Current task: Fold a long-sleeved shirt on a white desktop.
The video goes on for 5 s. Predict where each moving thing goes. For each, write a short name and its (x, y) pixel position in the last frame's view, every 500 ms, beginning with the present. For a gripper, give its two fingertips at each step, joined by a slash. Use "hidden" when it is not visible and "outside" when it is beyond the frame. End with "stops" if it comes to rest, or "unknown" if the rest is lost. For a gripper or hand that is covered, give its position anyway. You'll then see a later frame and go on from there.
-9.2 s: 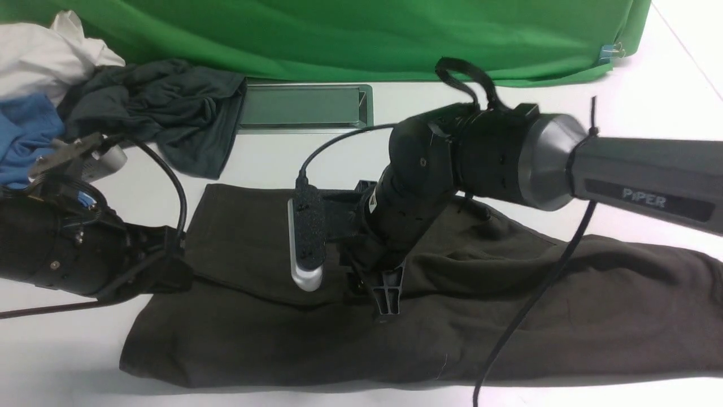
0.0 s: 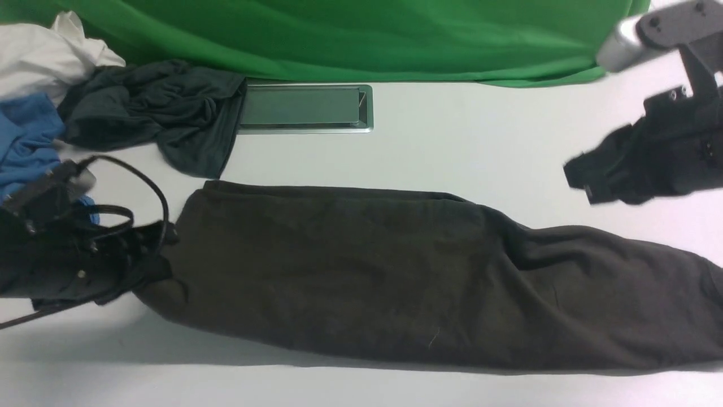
dark grey long-sleeved shirt: (418, 285) (405, 286) (427, 278) (486, 287) (542, 304) (535, 301) (535, 301) (518, 300) (474, 299) (429, 298) (394, 303)
robot's left gripper: (158, 270)/(163, 268) (131, 259)/(137, 256) (225, 64)/(232, 62) (632, 252)/(640, 255) (621, 252)/(684, 289) (427, 179)/(464, 194) (424, 297)/(426, 298) (424, 298)/(425, 299) (422, 299)/(424, 299) (317, 315)/(319, 315) (283, 316)/(285, 316)
robot's right gripper: (569, 175)/(579, 171) (592, 196)/(594, 194) (638, 163)/(640, 161) (646, 158)/(648, 156) (640, 161)/(643, 157) (619, 152)/(626, 146) (515, 299)/(521, 295) (460, 278)/(465, 273) (483, 263)/(497, 242) (525, 303)/(545, 262) (443, 344)/(460, 284)

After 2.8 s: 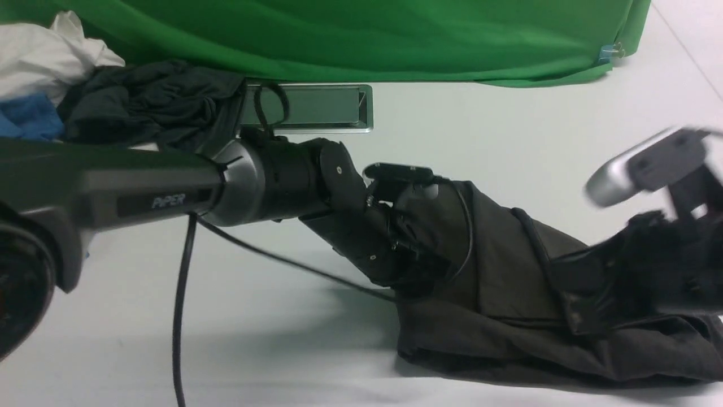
dark grey long-sleeved shirt: (535, 301) (535, 301) (491, 300) (447, 299) (398, 301) (390, 305) (390, 305) (393, 304) (408, 295) (425, 285) (425, 285)
robot's left gripper: (424, 291)/(425, 292) (424, 298)/(426, 298) (424, 298)/(425, 298) (379, 306)/(380, 306) (289, 313)/(290, 313) (282, 318)/(284, 318) (282, 317)/(284, 317) (282, 316)/(284, 317) (282, 316)/(284, 317) (279, 323)/(281, 323) (280, 325)/(281, 325)
robot's right gripper: (551, 268)/(557, 265) (471, 306)/(477, 302) (462, 287)/(467, 281) (533, 322)/(550, 281) (462, 336)/(481, 273) (413, 316)/(430, 265) (411, 319)/(424, 269) (413, 289)/(416, 283) (441, 249)/(446, 245) (443, 252)/(456, 244) (401, 288)/(409, 240)

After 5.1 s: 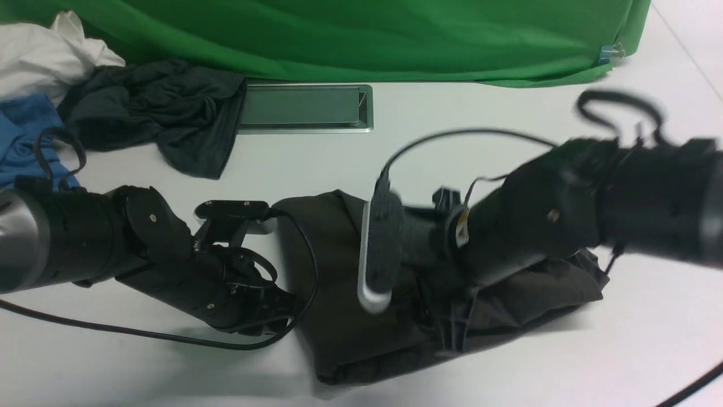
dark grey long-sleeved shirt: (425, 285) (425, 283) (425, 279) (425, 279) (425, 279) (425, 279) (426, 279) (427, 277) (428, 270) stops
robot's left gripper: (279, 324)/(281, 325) (279, 324)/(281, 325) (279, 324)/(281, 324) (279, 323)/(281, 324) (279, 323)/(281, 323) (279, 323)/(281, 323) (279, 323)/(281, 323) (279, 323)/(281, 323) (279, 323)/(281, 323) (279, 325)/(281, 325) (289, 292)/(294, 293)
robot's right gripper: (403, 314)/(407, 265) (405, 305)/(407, 282) (406, 298)/(412, 252) (389, 279)/(395, 255) (396, 310)/(405, 274) (395, 298)/(399, 285) (397, 292)/(398, 287) (448, 238)/(450, 234) (457, 159)/(459, 155) (484, 141)/(497, 117) (538, 76)/(571, 51)

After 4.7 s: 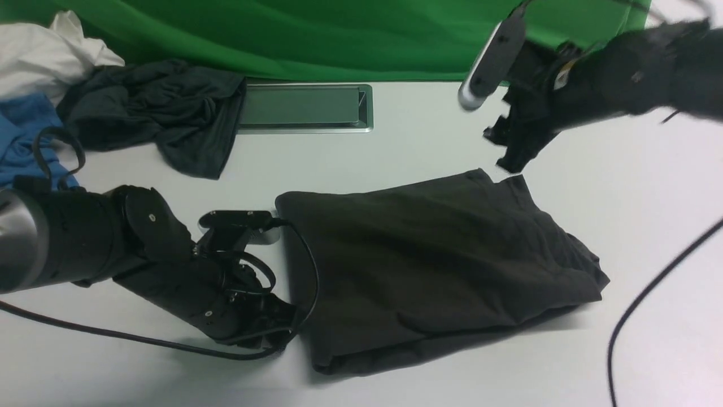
dark grey long-sleeved shirt: (429, 270) (429, 270) (420, 269) (396, 267) (380, 266) stops
robot's left gripper: (281, 340)/(282, 340) (291, 221)/(300, 223) (358, 286)/(371, 290) (355, 327)/(368, 332) (291, 309)/(304, 315) (283, 272)/(293, 276) (244, 208)/(246, 209) (80, 365)/(83, 366) (96, 346)/(98, 347) (54, 237)/(56, 238) (24, 309)/(26, 310)
robot's right gripper: (491, 137)/(510, 105) (590, 99)/(599, 94) (609, 242)/(611, 241) (611, 248)/(613, 248) (606, 241)/(609, 240) (594, 195)/(596, 195) outside outside outside outside outside

